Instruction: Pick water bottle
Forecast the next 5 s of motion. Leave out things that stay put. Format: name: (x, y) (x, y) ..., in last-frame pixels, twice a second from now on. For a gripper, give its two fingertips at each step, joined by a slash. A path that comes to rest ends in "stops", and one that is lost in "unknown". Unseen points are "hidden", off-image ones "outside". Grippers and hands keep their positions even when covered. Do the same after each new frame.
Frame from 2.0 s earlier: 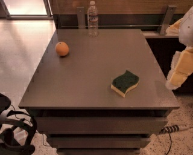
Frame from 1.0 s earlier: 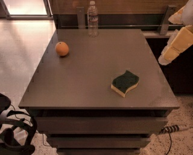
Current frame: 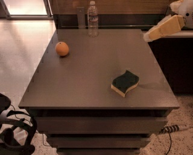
robot gripper: (146, 38)/(170, 5) (136, 34)/(160, 4) (126, 29)/(149, 2) (116, 25)/(138, 2) (107, 22)/(128, 3) (104, 20)/(126, 5) (104, 19)/(126, 5) (101, 19)/(123, 5) (96, 21)/(118, 6) (92, 21)/(114, 7) (88, 21)/(110, 8)

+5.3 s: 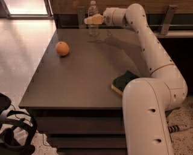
clear plastic water bottle: (93, 20) (93, 20) (93, 20) (93, 20) (93, 20) (91, 20) (91, 20) (92, 20) (93, 19) (98, 16) (103, 13)
robot gripper: (85, 21)/(107, 9) (85, 22)/(107, 10) (85, 24)/(106, 10) (84, 26)/(104, 11) (83, 25)/(101, 12) (85, 23)/(96, 15) (87, 22)/(95, 16) (89, 21)/(96, 16) (90, 21)/(97, 15) (94, 19)/(102, 12) (100, 16)/(107, 8)

